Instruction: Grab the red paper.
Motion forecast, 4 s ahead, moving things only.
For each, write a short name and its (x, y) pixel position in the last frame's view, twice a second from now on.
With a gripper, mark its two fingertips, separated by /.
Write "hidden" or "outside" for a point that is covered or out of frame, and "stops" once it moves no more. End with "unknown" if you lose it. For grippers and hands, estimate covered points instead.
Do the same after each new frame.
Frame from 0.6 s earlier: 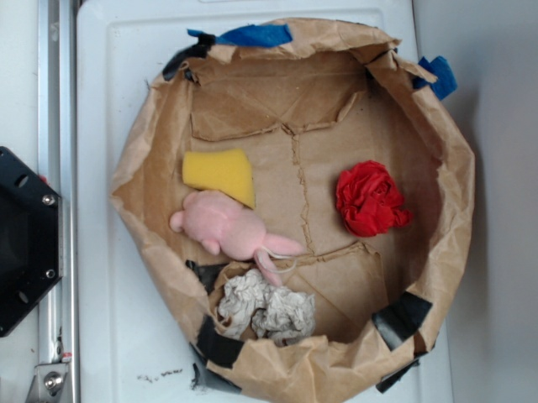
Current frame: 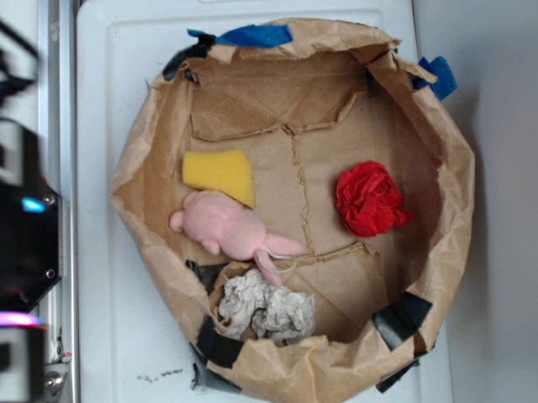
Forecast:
crumpled red paper: (371, 198) hidden hidden hidden hidden (371, 198) (368, 203) (359, 203) (345, 171)
black robot gripper: outside outside (350, 281)/(361, 155) (356, 273)/(366, 156) (367, 261)/(374, 158) (374, 243)/(379, 165) (367, 225)/(370, 185) (353, 221)/(358, 184) (335, 190)/(341, 151)

